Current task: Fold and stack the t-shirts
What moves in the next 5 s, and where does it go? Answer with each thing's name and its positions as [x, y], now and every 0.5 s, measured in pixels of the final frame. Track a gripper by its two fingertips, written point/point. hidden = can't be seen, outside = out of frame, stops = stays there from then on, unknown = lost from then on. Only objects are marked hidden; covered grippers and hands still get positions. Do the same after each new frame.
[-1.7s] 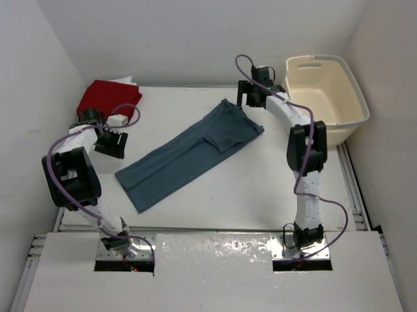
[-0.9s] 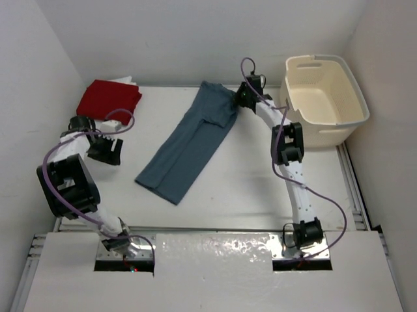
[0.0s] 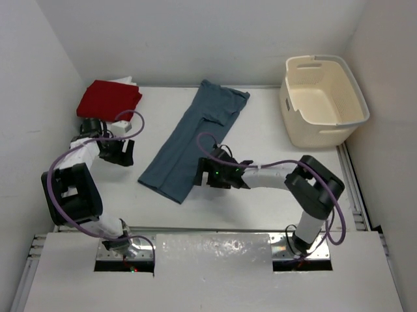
blue-grey t-shirt: [194, 140] [192, 140] [192, 140] [199, 142] [215, 158] [218, 163] [218, 163] [219, 154] [221, 144] [223, 138] [223, 136]
robot's left gripper: [119, 158]/[133, 163] [123, 162]/[137, 166] [124, 160]/[137, 165] [128, 154]/[139, 159] [174, 160]/[174, 175] [189, 203]/[179, 211] [193, 214]/[183, 220] [190, 220]/[189, 221] [199, 167]/[199, 168] [203, 135]/[203, 136] [202, 134]/[204, 137]
robot's right gripper: [195, 182]/[214, 184] [170, 188]/[183, 194] [169, 193]/[177, 198] [199, 196]/[199, 196] [231, 221]/[231, 221] [231, 224]/[242, 226] [227, 222]/[236, 224] [233, 228]/[234, 228] [238, 168]/[238, 168] [242, 143]/[242, 143] [240, 131]/[247, 135]

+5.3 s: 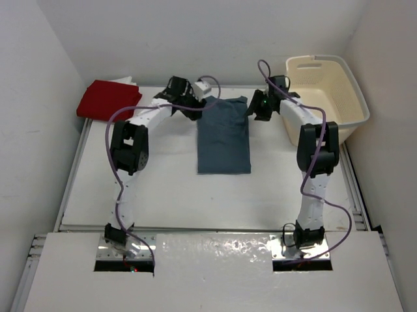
blue-grey t-shirt: [223, 136] [223, 136] [226, 135] [227, 135] [227, 135] [227, 135] [227, 135] [229, 145] [228, 158] [228, 160] [229, 157]
robot's left gripper: [195, 111]/[201, 117] [206, 129]/[208, 137] [206, 159]/[202, 173] [215, 163]/[209, 178] [209, 159]/[205, 173] [216, 161]/[210, 177] [212, 168]/[210, 173] [210, 174]/[210, 176] [202, 182]/[202, 183] [204, 140]/[204, 141] [210, 128]/[211, 129]
robot's right gripper: [245, 115]/[254, 119] [238, 127]/[239, 127] [236, 131]/[242, 132] [248, 154]/[262, 156] [248, 170]/[259, 172] [245, 166]/[257, 170] [247, 165]/[254, 169] [253, 173]/[254, 173] [254, 193]/[255, 193] [253, 149]/[254, 149] [257, 143]/[258, 143]

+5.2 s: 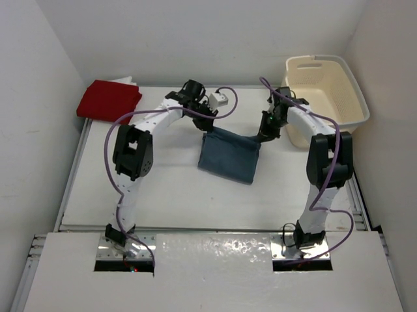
blue-grey t-shirt: [229, 155] [228, 156] [226, 156] [223, 153] [223, 153] [223, 153] [223, 153] [223, 153] [229, 155] [198, 132] [160, 108]
robot's left gripper: [210, 129]/[211, 130] [194, 103]/[204, 108] [212, 163]/[215, 165] [209, 150]/[216, 157] [190, 128]/[202, 133] [196, 142]/[208, 144] [187, 113]/[201, 115] [195, 142]/[210, 146] [212, 152]/[215, 152] [195, 135]/[196, 136] [146, 91]/[148, 92]
robot's right gripper: [257, 141]/[259, 142] [258, 121]/[267, 121] [245, 149]/[245, 149] [248, 134]/[249, 134] [248, 141]/[263, 144] [246, 157]/[259, 161] [247, 157]/[259, 160] [247, 157]/[259, 160] [247, 156]/[260, 159] [251, 150]/[264, 153] [254, 147]/[268, 148]

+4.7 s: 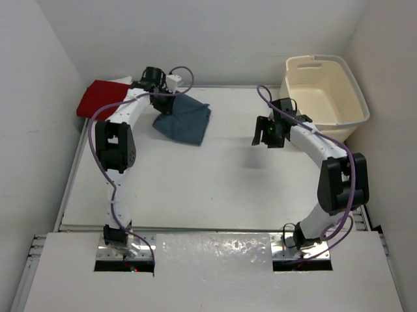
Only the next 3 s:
blue-grey t-shirt: [182, 120] [144, 100] [116, 98] [114, 99] stops
robot's left gripper: [171, 112]/[173, 113] [130, 85]/[131, 87] [101, 84]/[103, 85] [79, 87]/[99, 99] [81, 70]/[105, 78] [120, 148]/[141, 160] [108, 185]/[129, 198]
robot's right gripper: [253, 144]/[267, 146] [254, 148]/[268, 150] [253, 146]/[267, 147] [251, 144]/[265, 145] [249, 146]/[265, 147] [257, 164]/[278, 163] [264, 184]/[286, 183]

